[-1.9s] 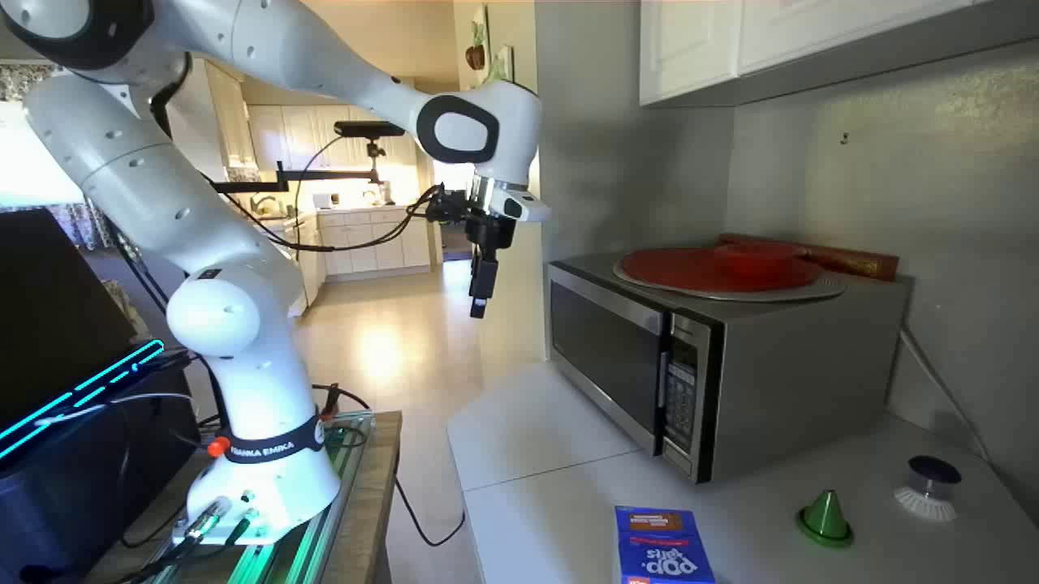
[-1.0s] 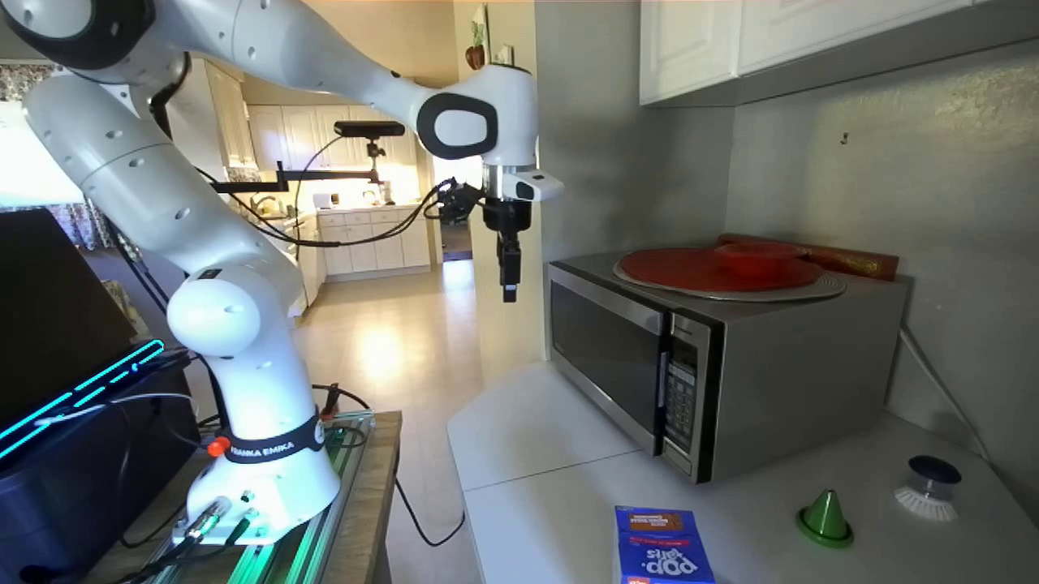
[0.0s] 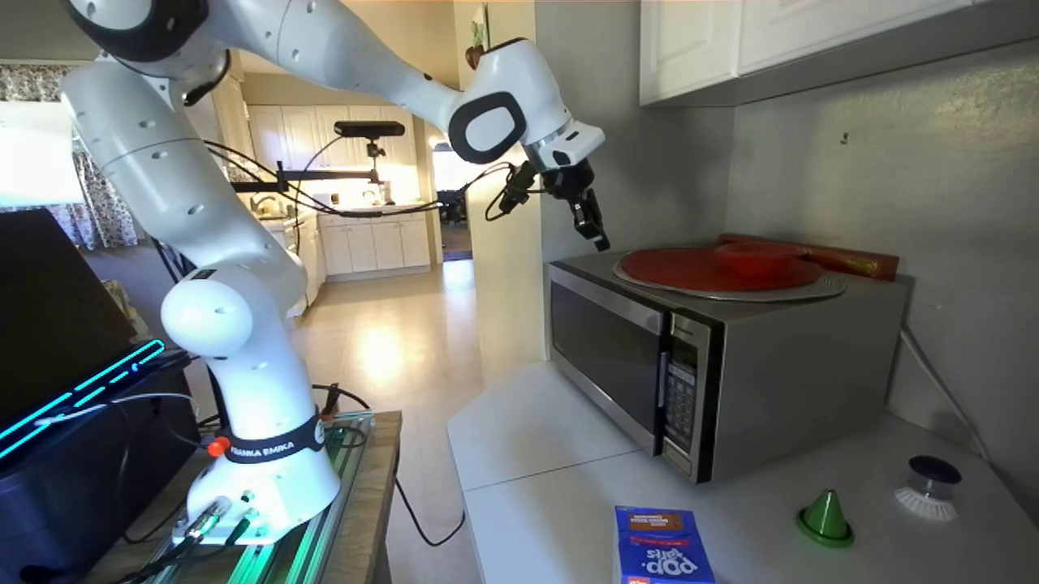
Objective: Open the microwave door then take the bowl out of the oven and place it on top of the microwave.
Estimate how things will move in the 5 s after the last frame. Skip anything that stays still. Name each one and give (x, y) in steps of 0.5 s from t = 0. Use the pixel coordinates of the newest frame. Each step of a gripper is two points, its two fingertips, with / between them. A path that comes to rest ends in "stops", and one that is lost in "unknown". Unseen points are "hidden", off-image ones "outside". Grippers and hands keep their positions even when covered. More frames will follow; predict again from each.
microwave door: (604, 349) (604, 349) (604, 349) (604, 349) (604, 349) (604, 349) (604, 349) (601, 349) (586, 352) (571, 355) (548, 355)
gripper: (606, 249)/(606, 249) (652, 278)/(652, 278) (656, 279)/(656, 279) (652, 286)/(652, 286) (659, 290)/(659, 290) (660, 295)/(660, 294) (661, 298)/(661, 298) (663, 297)/(662, 297) (661, 300)/(661, 300) (630, 305)/(630, 305) (551, 306)/(551, 306)

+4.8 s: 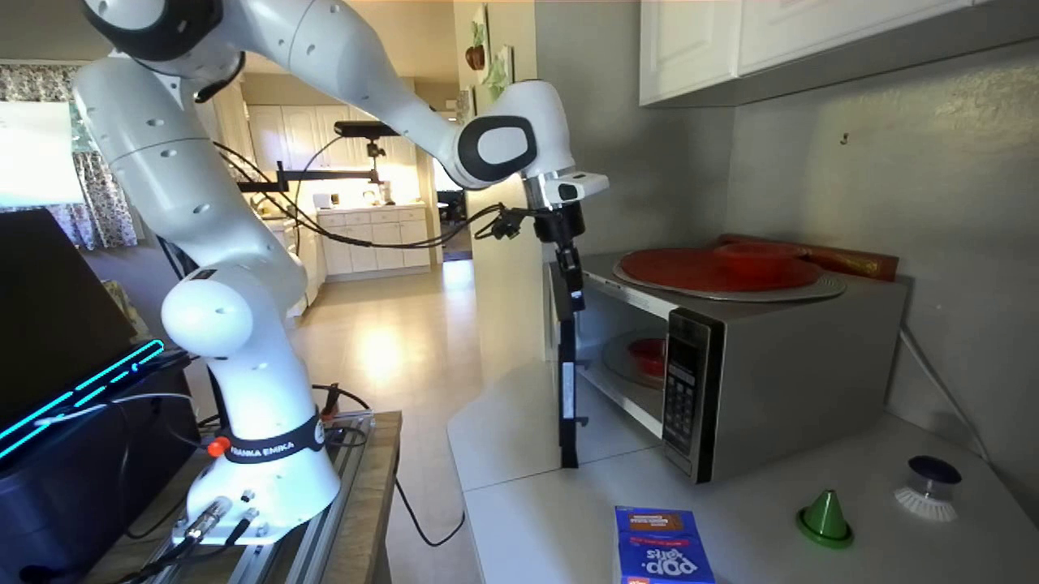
microwave door: (562, 357) (528, 352) (497, 346) (484, 342) (478, 339) stops
gripper: (582, 309)/(582, 309) (512, 298)/(511, 298) (548, 296)/(548, 290) (582, 335)/(586, 310) (579, 348)/(588, 315) (578, 349)/(588, 315) (589, 354)/(599, 317) (599, 365)/(609, 326) (602, 368)/(612, 329) (598, 365)/(611, 327) (608, 367)/(623, 329)

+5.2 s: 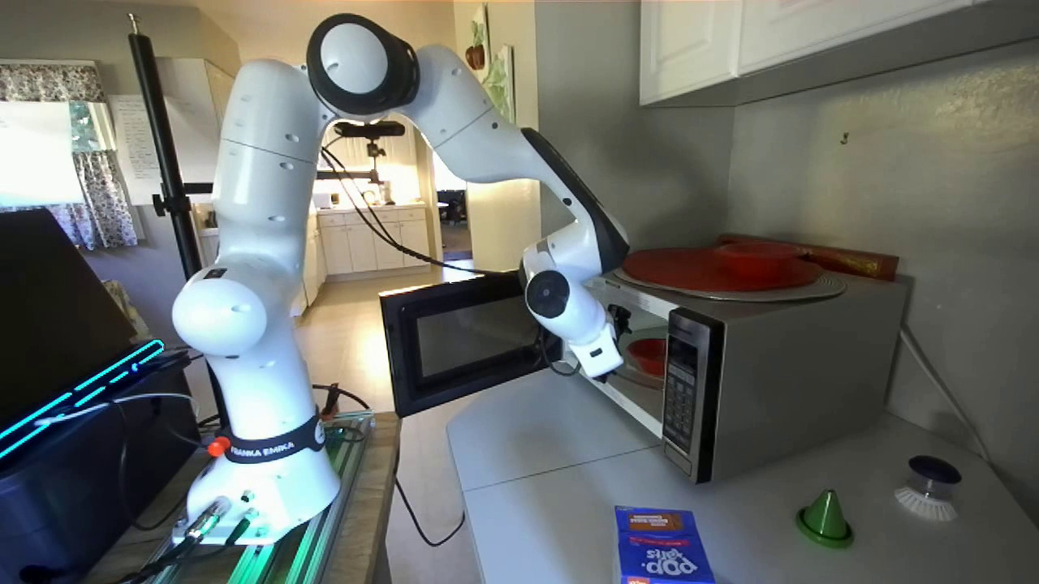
red bowl: (654, 355) (654, 355) (654, 355) (654, 355) (654, 355) (657, 355) (653, 350) (623, 353) (594, 373) (571, 394) (553, 400)
gripper: (611, 373)/(625, 335) (622, 374)/(634, 336) (624, 371)/(634, 335) (629, 365)/(636, 338) (635, 362)/(639, 345) (639, 355)/(639, 353) (631, 358)/(631, 357) (597, 369)/(597, 368) (578, 371)/(578, 370) (552, 385)/(552, 384) (537, 389)/(537, 388)

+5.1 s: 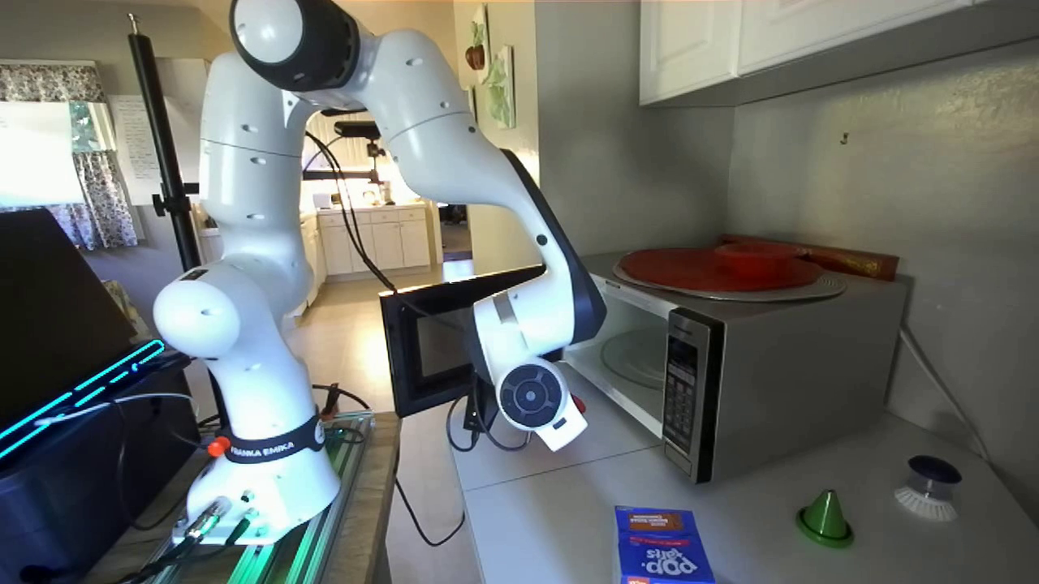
red bowl: (550, 401) hidden hidden hidden hidden (581, 154) (623, 173) (664, 194) (695, 216) (695, 236) (654, 245)
gripper: (535, 388)/(535, 387) (510, 360)/(510, 359) (492, 315)/(492, 314) (494, 266)/(494, 265) (513, 196)/(513, 195) (559, 142)/(560, 141) (611, 154)/(611, 153) (649, 173)/(650, 172) (682, 193)/(682, 192) (667, 219)/(667, 218) (632, 230)/(632, 229)

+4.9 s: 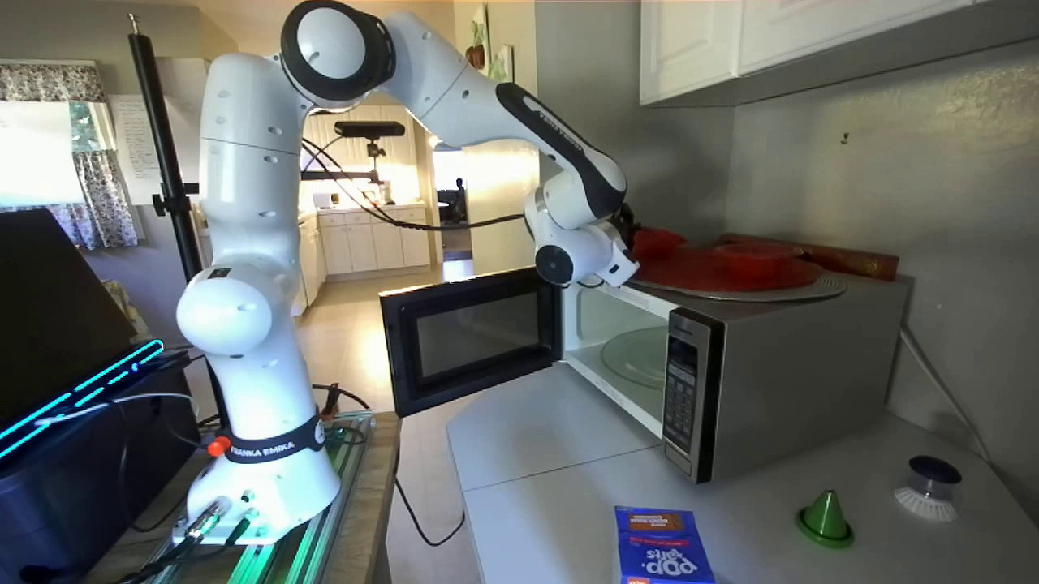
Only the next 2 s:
gripper: (634, 228)/(634, 228) (627, 243)/(627, 234) (613, 254)/(611, 223) (574, 267)/(567, 225) (560, 261)/(547, 220)

